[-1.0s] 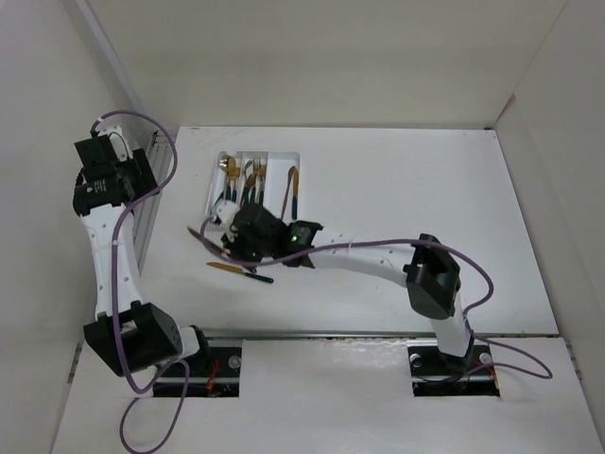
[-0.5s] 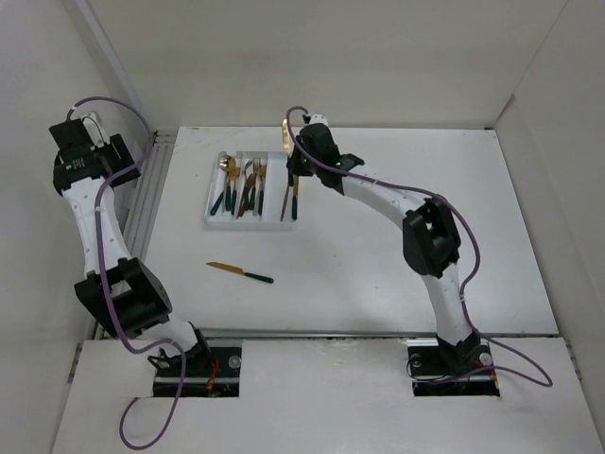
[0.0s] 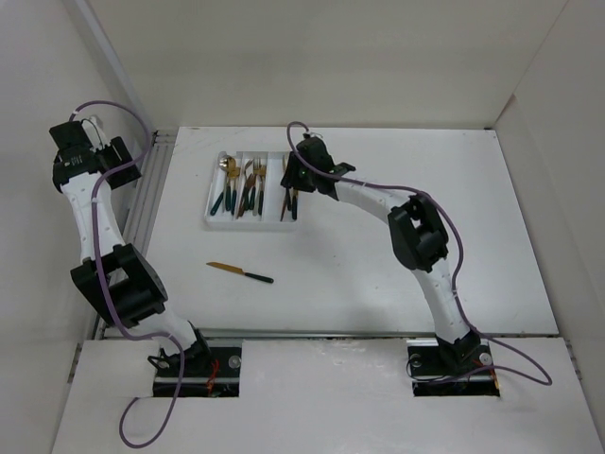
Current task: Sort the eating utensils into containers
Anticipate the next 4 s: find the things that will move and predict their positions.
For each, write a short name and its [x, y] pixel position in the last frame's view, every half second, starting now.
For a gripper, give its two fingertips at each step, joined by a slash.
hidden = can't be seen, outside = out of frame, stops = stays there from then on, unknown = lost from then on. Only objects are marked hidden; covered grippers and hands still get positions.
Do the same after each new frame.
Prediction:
gold knife with dark green handle: [240, 272] [240, 272] [240, 272] [235, 261] [249, 234] [265, 205] [274, 189] stops
robot's left gripper: [116, 184]/[138, 175] [119, 183]/[141, 173] [123, 181]/[144, 172] [127, 181]/[148, 172] [130, 184]/[150, 175] [130, 185]/[150, 176] [126, 188]/[147, 178] [123, 181]/[144, 172] [129, 181]/[149, 171]
robot's right gripper: [283, 183]/[294, 184] [248, 234]/[257, 221] [255, 276]/[260, 263] [251, 266]/[251, 266] [278, 169]/[278, 169] [270, 190]/[281, 193] [288, 154]/[314, 159] [454, 126]/[481, 143] [461, 134]/[489, 152]

